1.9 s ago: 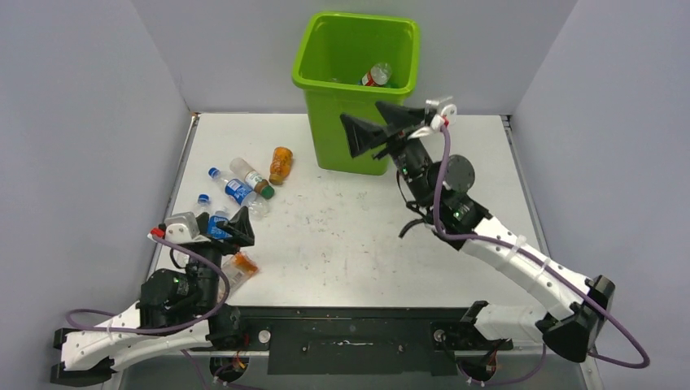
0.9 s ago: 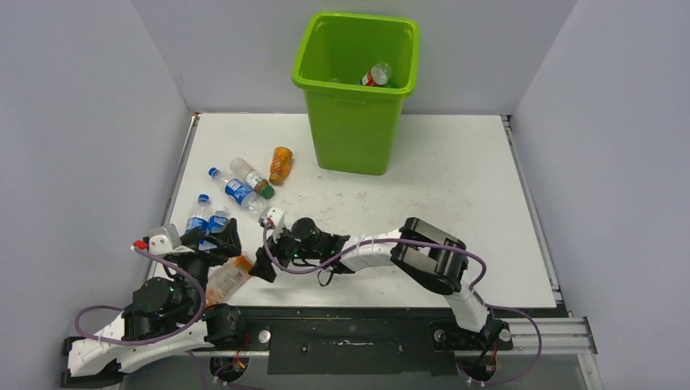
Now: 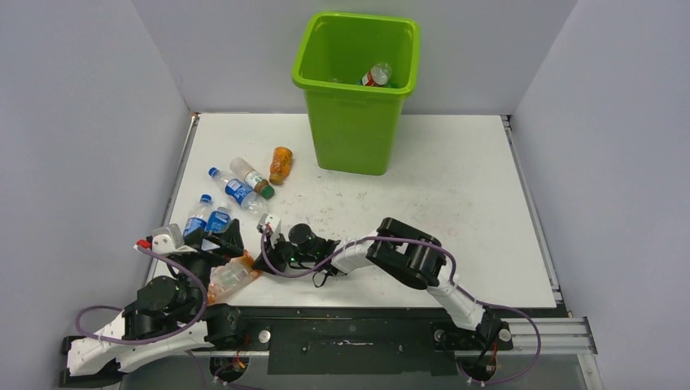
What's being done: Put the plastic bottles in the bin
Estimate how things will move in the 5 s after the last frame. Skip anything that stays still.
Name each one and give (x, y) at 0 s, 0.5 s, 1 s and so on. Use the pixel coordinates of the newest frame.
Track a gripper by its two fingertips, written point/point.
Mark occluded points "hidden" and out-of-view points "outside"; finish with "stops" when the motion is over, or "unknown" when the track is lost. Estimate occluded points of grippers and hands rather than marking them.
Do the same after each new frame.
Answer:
large clear bottle with orange label: (231, 278) (277, 259) (328, 244) (337, 253) (338, 255) (335, 273) (339, 269) (340, 259) (342, 261) (345, 263) (355, 245)
robot's left gripper: (201, 226)/(236, 218) (203, 226)/(237, 219) (267, 225)/(304, 231) (284, 244)/(315, 245) (298, 260)/(324, 257) (307, 257)/(327, 251) (326, 249)/(330, 248) (329, 241)/(330, 242) (335, 242)/(335, 243) (341, 241)/(342, 242) (339, 237)/(345, 243)
robot's right gripper: (253, 264)/(255, 261) (307, 253)/(309, 251) (359, 254)/(363, 254) (364, 238)/(393, 235) (342, 228)/(365, 223) (341, 264)/(362, 254) (345, 273)/(366, 263) (352, 255)/(374, 242) (344, 206)/(368, 192) (343, 221)/(360, 210) (347, 218)/(355, 213)

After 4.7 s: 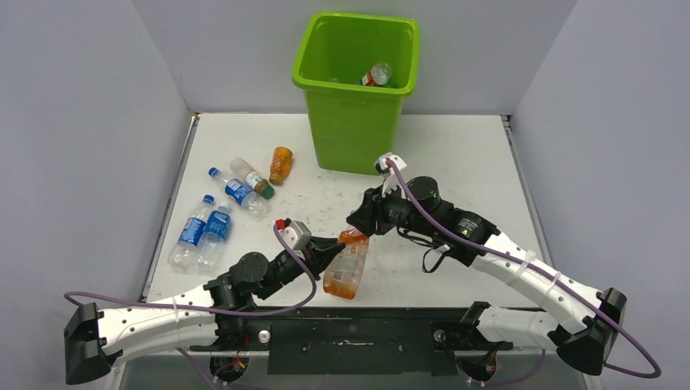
large clear bottle with orange label: (346, 262) (364, 230) (373, 164) (372, 59) (383, 53) (385, 57) hidden hidden hidden hidden hidden
robot's left gripper: (343, 241)/(344, 242) (319, 217)/(346, 238) (243, 190)/(283, 198) (227, 197)/(266, 201) (236, 198)/(276, 204) (236, 198)/(276, 204) (238, 198)/(278, 204) (227, 196)/(268, 196) (227, 210)/(258, 200) (232, 201)/(254, 179) (238, 209)/(256, 188)
robot's right gripper: (347, 219)/(357, 213) (357, 216)/(364, 210) (427, 142)/(438, 135) (405, 44)/(420, 45) (398, 33)/(412, 36) (390, 33)/(421, 37) (362, 36)/(400, 37) (350, 153)/(379, 144) (345, 225)/(370, 219) (345, 242)/(370, 235) (344, 239)/(369, 231)

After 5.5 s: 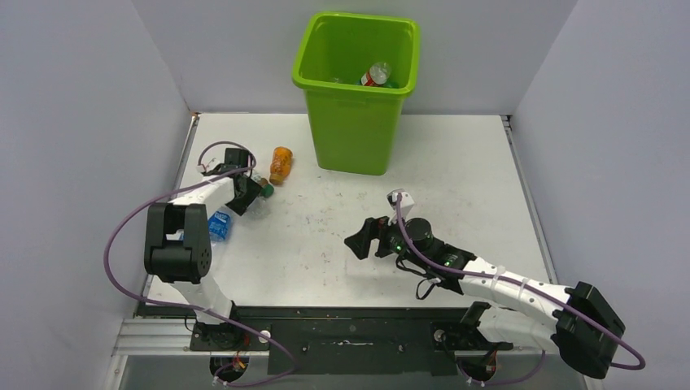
clear bottle with blue label and cap: (240, 193) (270, 178) (292, 194) (301, 200) (308, 203) (322, 214) (336, 225) (336, 211) (333, 192) (333, 148) (350, 35)
green-capped bottle with white label: (251, 176) (246, 180) (239, 187) (240, 187) (241, 185) (241, 183) (241, 181) (241, 182) stops
robot's left gripper: (246, 208)/(255, 197) (274, 197)/(287, 190) (302, 221)/(309, 221) (310, 223)/(315, 227) (315, 228)/(320, 233) (289, 204)/(304, 216) (315, 160)/(338, 173) (313, 168)/(324, 174) (327, 179)/(330, 182) (309, 98)/(316, 103) outside
robot's right gripper: (346, 240)/(371, 231) (341, 246)/(362, 230) (316, 273)/(334, 248) (307, 256)/(329, 236) (303, 251)/(317, 238) (327, 258)/(341, 241) (339, 270)/(351, 251) (340, 271)/(352, 251) (341, 270)/(353, 251) (357, 270)/(376, 242) (369, 269)/(392, 250)

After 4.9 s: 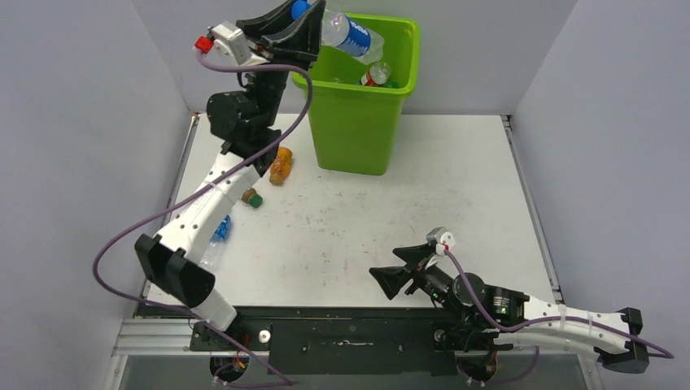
clear bottle with blue label and cap: (345, 34) (374, 38) (348, 79) (340, 78) stops
green-capped bottle with white label: (238, 186) (238, 186) (239, 186) (240, 187) (239, 187) (239, 187) (241, 187) (244, 185) (245, 185) (248, 183) (262, 185)
robot's left gripper: outside outside/(368, 3) (336, 3)/(378, 19) (212, 149)/(251, 144) (222, 219)/(254, 205) (223, 204)/(242, 178) (215, 186)/(231, 161) (218, 190)/(234, 166) (230, 184)/(243, 168) (238, 183)/(245, 174) (256, 176)/(260, 163)
robot's right gripper: (369, 269)/(392, 250) (362, 271)/(387, 253) (366, 264)/(392, 247) (353, 262)/(380, 246) (322, 259)/(347, 244) (328, 266)/(352, 252) (332, 265)/(357, 251) (324, 270)/(349, 254) (325, 264)/(350, 249) (328, 261)/(354, 246) (332, 250)/(358, 233)

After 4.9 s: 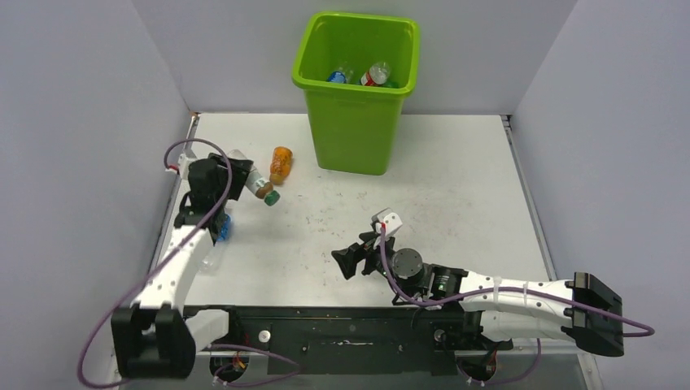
green-capped bottle with white label: (256, 179) (306, 228) (307, 228) (312, 229) (320, 237) (327, 249) (335, 262) (339, 266) (346, 253) (348, 232) (351, 234)
robot's left gripper: (246, 176)/(251, 164) (302, 220)/(306, 211) (305, 221)/(309, 213) (306, 222)/(311, 213) (268, 195)/(297, 206) (308, 222)/(315, 263) (336, 243)/(328, 281) (331, 250)/(328, 266) (337, 241)/(341, 262) (353, 239)/(360, 256) (355, 247)/(361, 262)
robot's right gripper: (333, 252)/(359, 235) (323, 259)/(346, 236) (309, 268)/(333, 247) (313, 262)/(324, 253) (338, 256)/(350, 245) (354, 285)/(363, 271) (353, 289)/(360, 274) (357, 290)/(363, 274) (361, 270)/(381, 237) (351, 235)/(374, 211) (335, 236)/(358, 214)

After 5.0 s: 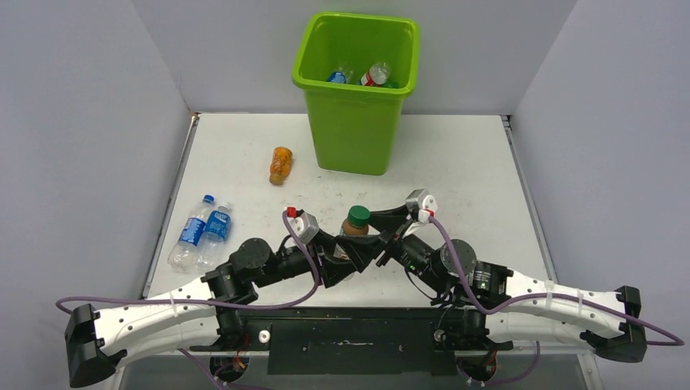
green-capped bottle with white label: (351, 234) (354, 241) (364, 192) (375, 141) (379, 53) (371, 58) (370, 80) stops
robot's left gripper: (355, 247)/(361, 262) (357, 253)/(364, 268) (344, 240)/(358, 272) (237, 194)/(273, 205) (229, 207)/(265, 215) (243, 205)/(280, 213) (240, 205)/(278, 209) (238, 194)/(270, 186) (257, 168)/(285, 163) (262, 165)/(288, 164) (274, 163)/(287, 163)
robot's right gripper: (336, 235)/(359, 214) (342, 222)/(355, 212) (344, 216)/(356, 206) (375, 112)/(394, 108) outside (355, 27)/(391, 26) (339, 43)/(378, 38) (368, 188)/(395, 179) (372, 222)/(395, 214) (369, 227)/(393, 219) (371, 230)/(395, 221)

